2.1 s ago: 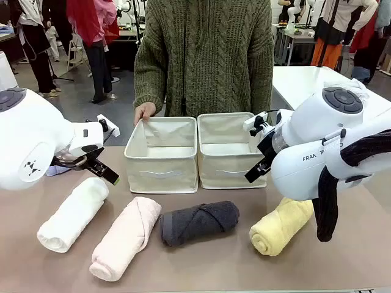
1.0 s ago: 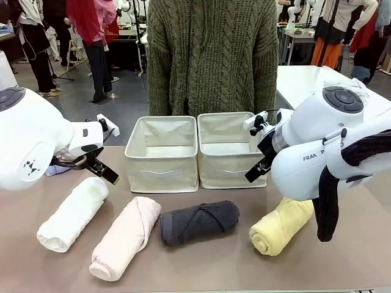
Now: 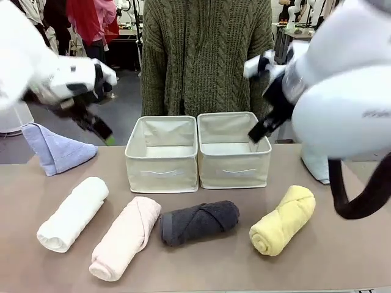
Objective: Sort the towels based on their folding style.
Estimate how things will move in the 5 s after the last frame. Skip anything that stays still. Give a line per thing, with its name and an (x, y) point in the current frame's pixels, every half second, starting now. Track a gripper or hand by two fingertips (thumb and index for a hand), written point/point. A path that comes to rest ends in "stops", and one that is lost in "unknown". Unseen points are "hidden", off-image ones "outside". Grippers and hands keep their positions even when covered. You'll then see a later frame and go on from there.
hand on the right: outside outside outside outside outside outside outside outside (276, 114)/(281, 130) (273, 154)/(289, 177) (272, 191)/(295, 219)
robot's left gripper: (111, 145)/(90, 131) (97, 106)/(73, 90) (99, 111)/(76, 96) (49, 87)/(37, 80) outside outside outside stops
robot's right gripper: (276, 125)/(252, 142) (289, 90)/(259, 110) (289, 90)/(259, 109) (342, 62)/(329, 63) outside/(387, 75) outside outside stops

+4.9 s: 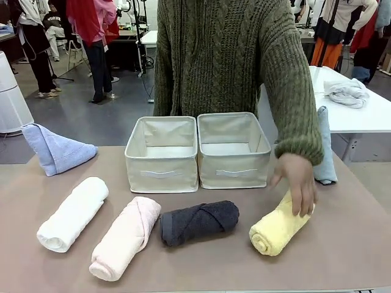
yellow rolled towel: (283, 220) (283, 223) (283, 220) (271, 137) (238, 96) (231, 126) (228, 139) stops
lavender-blue triangular towel: (56, 151) (56, 151) (56, 151) (56, 151) (56, 151) (56, 151) (56, 151) (56, 151) (55, 151) (52, 152) (46, 153)
hand on the right: (271, 186)/(296, 214) (273, 211)/(294, 239) (274, 208)/(293, 233) (271, 125)/(285, 153) (243, 82)/(236, 97) (229, 113)/(225, 131) (222, 130)/(219, 145) (220, 131)/(219, 147) (227, 115)/(231, 129) (246, 112)/(254, 117) outside
robot's left gripper: outside outside (22, 112)/(5, 107) (19, 131)/(4, 126) (19, 131)/(5, 126) (28, 133)/(13, 127) (38, 133)/(23, 127) (43, 141)/(35, 138) (37, 140)/(35, 139) (36, 141)/(33, 140) (30, 139)/(27, 138)

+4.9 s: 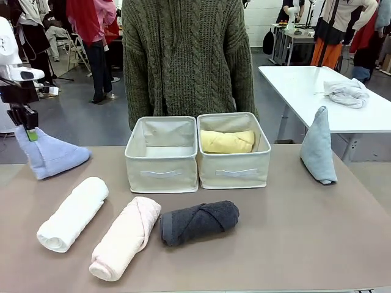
white rolled towel: (73, 214) (73, 214) (73, 214) (73, 214) (73, 214) (73, 214) (73, 213) (57, 182) (85, 103) (138, 87) (195, 90)
lavender-blue triangular towel: (49, 154) (33, 151) (18, 149) (2, 146) hidden hidden hidden hidden hidden hidden hidden
hand on the left: outside outside outside (55, 93)/(43, 117) (71, 163)/(43, 181) (82, 209)/(45, 220) (85, 214)/(47, 218) (71, 180)/(30, 179) (103, 100)/(63, 95) (147, 91)/(124, 85) (191, 103)/(188, 97)
hand on the right: outside outside outside outside outside outside outside outside (263, 132)/(265, 138) (261, 127)/(263, 133) (260, 122)/(262, 128)
robot's left gripper: (34, 141)/(31, 140) outside outside outside outside outside outside outside outside outside outside

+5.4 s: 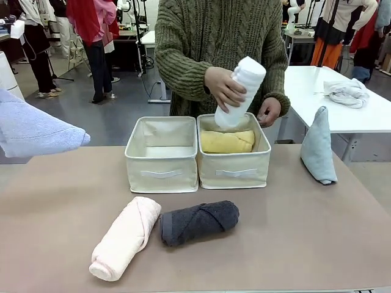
white rolled towel: (240, 93) (238, 122) (231, 137) (230, 143) (229, 147) stops
lavender-blue triangular towel: (31, 126) (53, 115) (107, 100) (143, 111) (150, 127) (154, 142) (152, 154) (152, 155) stops
hand on the left: (227, 112)/(239, 106) (218, 131)/(232, 131) (213, 141)/(226, 144) (215, 144)/(227, 149) (215, 148)/(228, 152) (215, 150)/(229, 154) (216, 145)/(228, 151) (216, 126)/(225, 134) (215, 108)/(221, 116) (214, 93)/(219, 103) outside
hand on the right: (258, 117)/(260, 123) (257, 113)/(257, 119) (252, 113)/(255, 120) (251, 114)/(257, 120) (251, 114)/(257, 120) (251, 114)/(257, 120) (252, 116)/(257, 122) (257, 124)/(262, 131) (262, 132)/(266, 139) (266, 138)/(270, 145) outside
robot's left gripper: outside (6, 94)/(7, 91) (93, 76)/(94, 73) (128, 89)/(129, 86) (139, 107)/(140, 105) (138, 125)/(139, 123) (139, 142)/(140, 140) (144, 152)/(144, 150) (144, 155)/(145, 149) (144, 154)/(147, 143) (142, 152)/(146, 138)

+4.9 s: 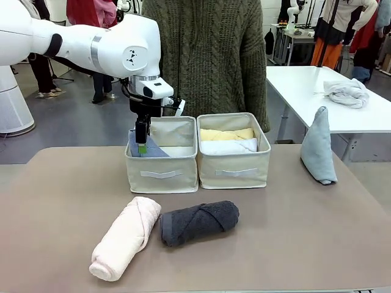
pink rolled towel: (125, 238) (125, 238) (125, 238) (125, 238) (125, 238) (125, 238) (125, 238) (125, 238) (124, 238) (124, 189) (123, 127)
hand on the right: outside outside outside outside (209, 72)/(206, 80) (150, 90)/(152, 105) (114, 170)/(126, 197) (113, 199)/(127, 228) (119, 216)/(134, 247) (123, 172)/(130, 204) (126, 113)/(124, 145)
robot's left gripper: (143, 153)/(147, 140) (102, 102)/(110, 88) outside outside outside outside outside outside stops
robot's right gripper: outside outside outside outside outside outside outside outside outside (383, 82)/(359, 78) (360, 93)/(335, 89)

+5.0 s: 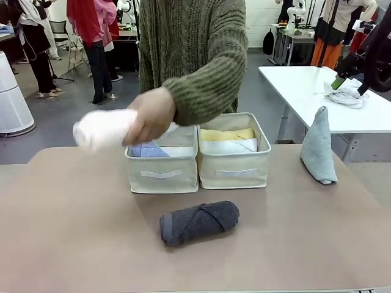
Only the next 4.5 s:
pink rolled towel: (123, 127) (170, 82) (199, 104) (229, 126) (235, 139) (233, 150) (232, 156) stops
grey-blue triangular towel: (319, 148) (319, 148) (319, 148) (319, 148) (319, 148) (319, 148) (319, 148) (322, 141) (334, 126) (363, 126)
hand on the left: outside (149, 117)/(143, 123) (172, 111)/(171, 120) (195, 105)/(199, 116) (200, 104)/(204, 117) (201, 104)/(203, 118) (201, 104)/(203, 118) (199, 103)/(202, 116) (194, 101)/(200, 109) (188, 100)/(192, 107)
hand on the right: (126, 113)/(124, 145) (170, 69)/(161, 85) (199, 91)/(191, 108) (228, 113)/(221, 131) (230, 128)/(226, 146) (225, 141)/(227, 157) (221, 147)/(227, 162) (223, 139)/(228, 152) (235, 117)/(237, 127) (260, 126)/(263, 133)
robot's right gripper: (360, 93)/(335, 89) (360, 93)/(335, 88) (358, 99)/(332, 96) (343, 118)/(318, 117) (340, 122)/(315, 121) (326, 126)/(319, 125) (325, 125)/(320, 125) (324, 125)/(320, 125) (340, 88)/(335, 87) (371, 84)/(364, 84)

